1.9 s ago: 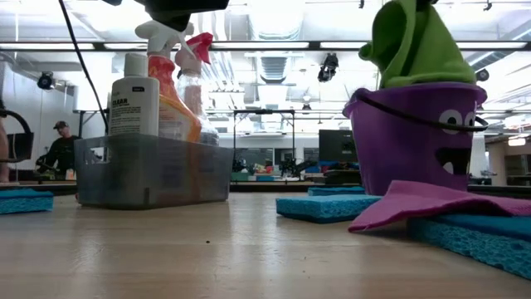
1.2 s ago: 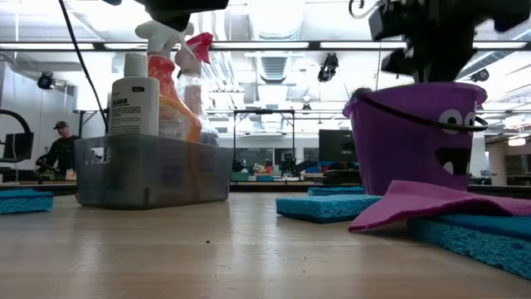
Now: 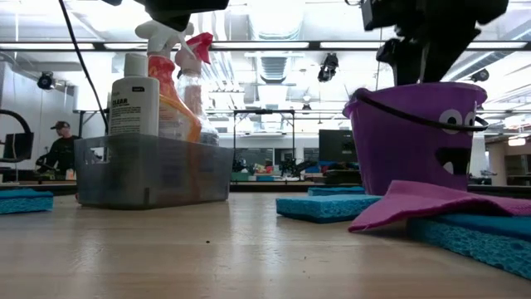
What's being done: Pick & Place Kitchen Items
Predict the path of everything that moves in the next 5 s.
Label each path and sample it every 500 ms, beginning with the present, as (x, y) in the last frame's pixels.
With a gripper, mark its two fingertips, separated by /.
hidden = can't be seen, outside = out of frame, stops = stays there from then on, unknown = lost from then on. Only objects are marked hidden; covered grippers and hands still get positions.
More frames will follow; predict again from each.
pink cloth: (441, 204) (441, 204) (441, 204) (441, 204) (439, 204) (428, 203) (417, 201) (415, 201) (415, 201) (417, 200) (420, 199)
blue sponge: (332, 208) (332, 208) (332, 208) (332, 208) (331, 208) (327, 207) (324, 207) (323, 207) (323, 207) (320, 207) (318, 207)
blue sponge: (490, 240) (490, 240) (490, 240) (490, 240) (488, 239) (479, 236) (470, 233) stops
robot's right gripper: (422, 95)/(401, 103) (431, 41)/(401, 62) outside/(446, 94) outside/(471, 195) (523, 234)/(464, 198) (460, 203)/(460, 202) (454, 104)/(453, 104) (474, 154)/(458, 149) (475, 200)/(437, 178) (464, 209)/(449, 201) (467, 184)/(467, 184)

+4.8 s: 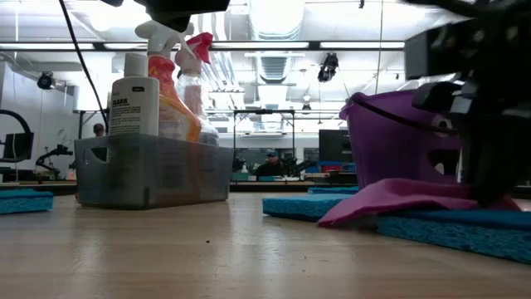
pink cloth: (420, 199) hidden hidden hidden (397, 115) (391, 112) (384, 108) stops
robot's left gripper: outside outside outside outside outside outside outside outside outside (25, 68)/outside outside
robot's right gripper: (467, 207)/(466, 207) (453, 82)/(452, 82) outside (411, 12)/(411, 12) (418, 95)/(418, 95) (414, 125)/(414, 125) (407, 103)/(407, 103) (410, 89)/(406, 89) outside outside outside

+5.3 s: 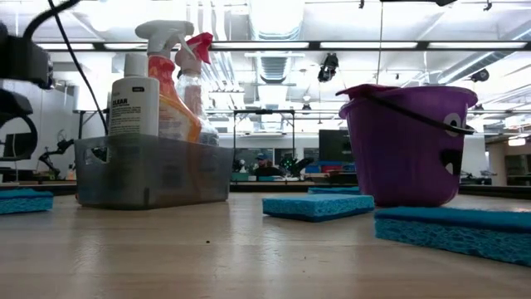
blue sponge: (12, 202) (27, 201) (27, 201) (27, 201) (7, 205) (8, 214) (8, 214) (9, 213) (10, 212) (58, 175) (138, 116)
robot's left gripper: outside outside outside (9, 194)/outside outside (41, 112)/outside outside outside outside outside (99, 93)/(99, 93)
robot's right gripper: outside outside outside/(380, 1) outside/(381, 3) outside/(382, 3) outside/(383, 3) outside/(384, 5) outside/(384, 5) outside/(384, 5) outside/(384, 7) (392, 40)/(347, 28)

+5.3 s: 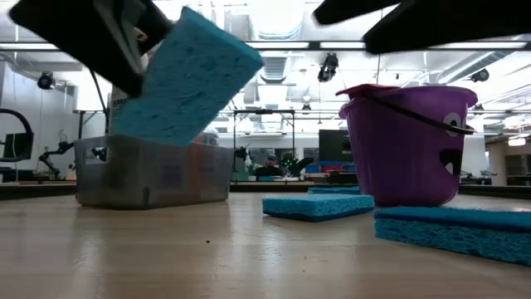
pink cloth: (384, 108) (384, 108) (384, 108) (384, 108) (384, 108) (384, 108) (384, 108) (384, 108) (384, 108) (384, 108) (401, 81)
purple bucket with a face: (407, 145) (407, 145) (407, 145) (407, 145) (407, 145) (407, 145) (407, 145) (407, 145) (407, 145) (407, 145) (407, 133)
blue sponge: (187, 80) (214, 78) (242, 76) (251, 61) (263, 35) hidden hidden (384, 24) (397, 74) hidden hidden
robot's left gripper: (137, 93)/(137, 93) (178, 85)/(178, 85) (201, 94)/(201, 94) (198, 73)/(198, 73) (210, 30)/(210, 30) outside outside outside stops
robot's right gripper: (357, 53)/(318, 27) (299, 59)/(273, 39) (275, 60)/(263, 51) (278, 47)/(278, 47) (299, 4)/(298, 4) outside outside (403, 8)/(403, 8) (406, 60)/(406, 60) (418, 110)/(418, 110) (422, 138)/(422, 138)

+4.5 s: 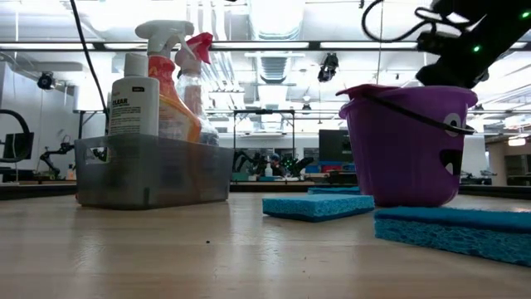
pink cloth: (384, 108) (401, 81) (385, 84) (368, 87) stops
purple bucket with a face: (407, 145) (407, 133) (395, 134) (382, 136) stops
robot's right gripper: (418, 110)/(418, 110) (422, 138)/(422, 138) (409, 131)/(409, 131) (409, 136)/(409, 136) (407, 135)/(413, 129) (404, 131)/(415, 122) (400, 123)/(411, 116) (408, 84)/(403, 88) outside outside outside

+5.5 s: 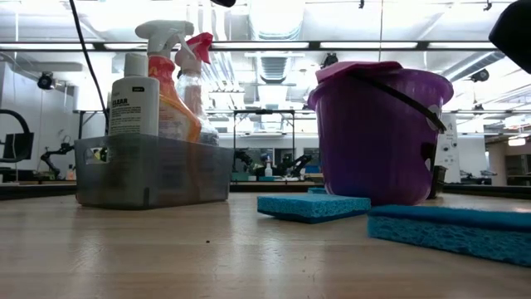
blue sponge: (461, 234) (487, 239) (512, 243) (528, 246) (528, 246) (523, 243) (511, 234) (498, 226) (495, 245) (499, 249) (503, 253)
robot's right gripper: outside outside outside outside outside outside outside outside outside outside outside/(505, 152)

